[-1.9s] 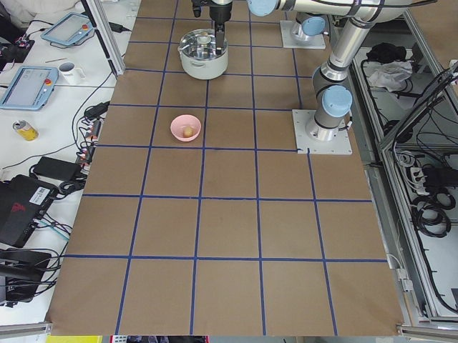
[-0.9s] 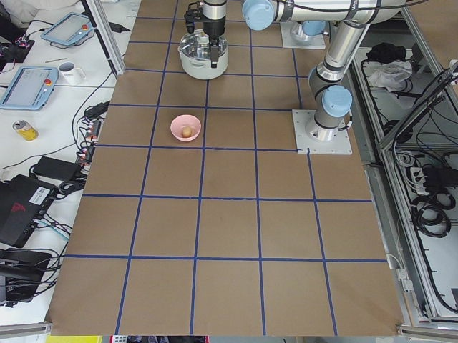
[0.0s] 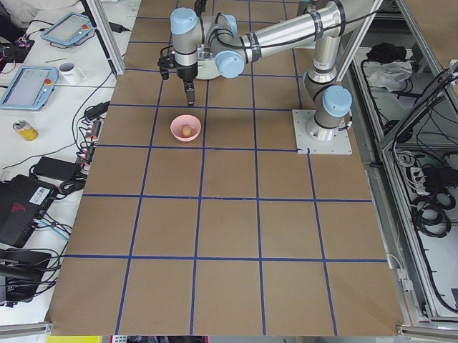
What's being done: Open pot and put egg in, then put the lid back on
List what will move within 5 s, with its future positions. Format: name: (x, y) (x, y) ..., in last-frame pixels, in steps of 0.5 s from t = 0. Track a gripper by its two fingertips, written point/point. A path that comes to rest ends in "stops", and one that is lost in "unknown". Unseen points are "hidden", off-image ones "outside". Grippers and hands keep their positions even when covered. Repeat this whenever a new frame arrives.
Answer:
glass pot lid: (203, 43) (203, 43) (203, 43) (203, 42) (202, 41) (202, 37) (200, 18) (199, 6) (198, 1) stops
robot's left gripper: (191, 106)/(188, 91) (190, 119)/(183, 105) (187, 125)/(189, 110) (180, 129)/(190, 115) (173, 125)/(188, 114) (170, 124)/(186, 115) (177, 130)/(194, 122) (180, 133)/(197, 125) (181, 135)/(198, 127) stops
robot's right gripper: (199, 25)/(204, 15) (203, 37)/(207, 27) (204, 41)/(208, 30) (204, 44)/(208, 33) (204, 42)/(206, 36) (202, 36)/(204, 31) (201, 17)/(201, 11) (200, 0)/outside outside stops

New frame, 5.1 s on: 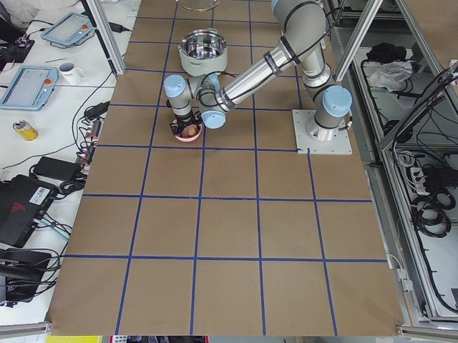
brown egg: (191, 131) (190, 132) (189, 132) (187, 127) (186, 120) (184, 114) (185, 98) (187, 78) (196, 58) (205, 37) (206, 38)
robot's left gripper: (183, 137)/(198, 129) (184, 135)/(195, 130) (184, 135)/(192, 130) (183, 135)/(191, 131) (180, 132)/(189, 127) (178, 120)/(186, 115) (177, 104)/(185, 100) (180, 82)/(185, 77) (194, 56)/(196, 50) (202, 42)/(202, 35) (202, 46)/(202, 40)

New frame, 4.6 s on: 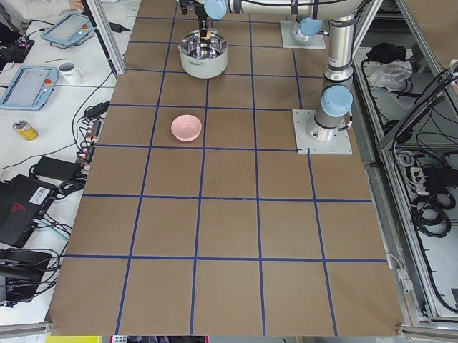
brown egg: (206, 34) (206, 39) (205, 44) (206, 48) (206, 51) (207, 53) (208, 54) stops
robot's left gripper: (202, 42)/(202, 35) (202, 46)/(202, 40) (202, 50)/(203, 44) (202, 55)/(203, 49) (202, 58)/(203, 52) (204, 59)/(204, 54) (203, 58)/(203, 52) (204, 60)/(204, 54) stops

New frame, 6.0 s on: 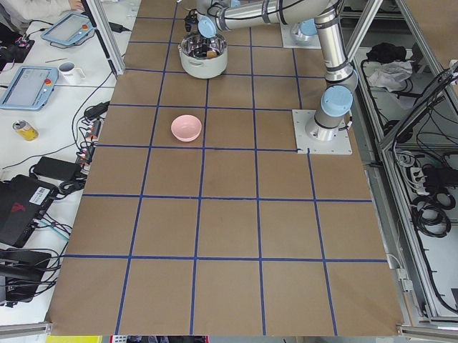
glass pot lid: hidden hidden hidden (198, 0) (198, 2) (199, 16) (200, 30) (201, 36) (202, 39) stops
robot's left gripper: (205, 57)/(206, 48) (204, 54)/(205, 46) (203, 48)/(204, 38) (203, 42)/(204, 31) (196, 41)/(196, 30) (194, 48)/(194, 37) (200, 51)/(199, 41) stops
robot's right gripper: outside outside outside outside outside (203, 12)/(201, 6) (202, 29)/(201, 23) (204, 38)/(203, 32) (204, 40)/(203, 34) stops

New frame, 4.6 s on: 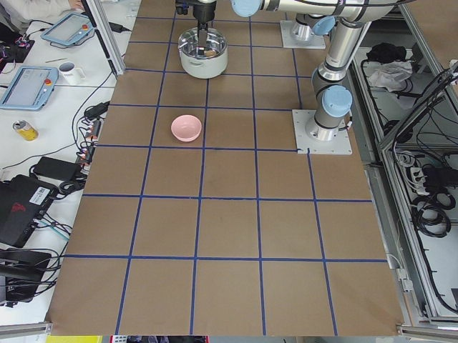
robot's right gripper: (204, 41)/(203, 35) (204, 41)/(203, 35) (206, 42)/(205, 36) (206, 42)/(205, 36) (206, 42)/(205, 37) (206, 43)/(205, 37) (206, 43)/(205, 37) (206, 38)/(204, 28) (206, 32)/(204, 21) (200, 10)/outside outside

